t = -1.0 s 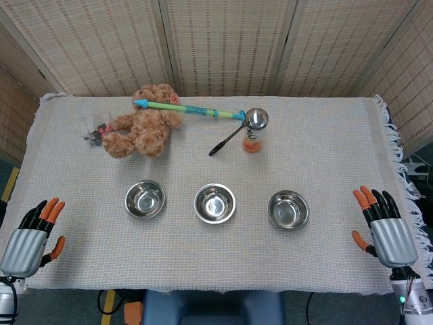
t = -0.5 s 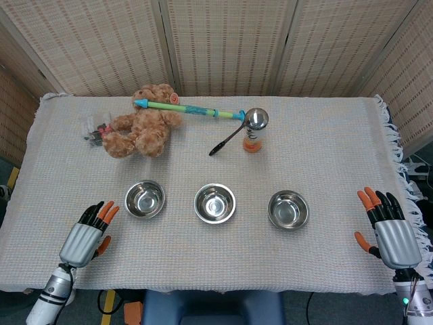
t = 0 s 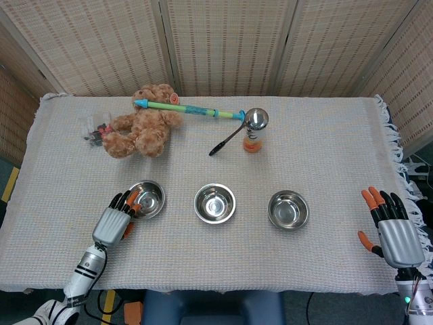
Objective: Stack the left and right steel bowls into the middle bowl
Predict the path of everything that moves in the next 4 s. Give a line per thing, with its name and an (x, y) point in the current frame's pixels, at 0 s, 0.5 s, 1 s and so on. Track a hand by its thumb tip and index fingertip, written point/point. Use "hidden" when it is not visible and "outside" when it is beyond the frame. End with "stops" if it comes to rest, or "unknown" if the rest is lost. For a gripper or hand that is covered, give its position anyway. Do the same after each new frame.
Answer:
steel bowl: (145, 199) (158, 195) (206, 204) (216, 204) stops
steel bowl: (288, 210) (288, 210) (288, 210) (288, 210) (288, 210) (285, 209) (263, 202) (220, 196) (214, 204)
left robot hand: (132, 224)/(139, 206) (148, 216)/(150, 204) (192, 223)/(197, 211) (198, 225)/(208, 208) (164, 227)/(178, 199) (114, 224)/(123, 195) (103, 221)/(109, 191) (87, 219)/(91, 187) (84, 221)/(88, 189)
right robot hand: (360, 232)/(363, 191) (361, 233)/(365, 191) (366, 232)/(373, 190) (362, 233)/(366, 191) (331, 236)/(329, 204) (289, 234)/(284, 221) (270, 226)/(265, 215) (233, 218)/(225, 202) (244, 221)/(226, 187)

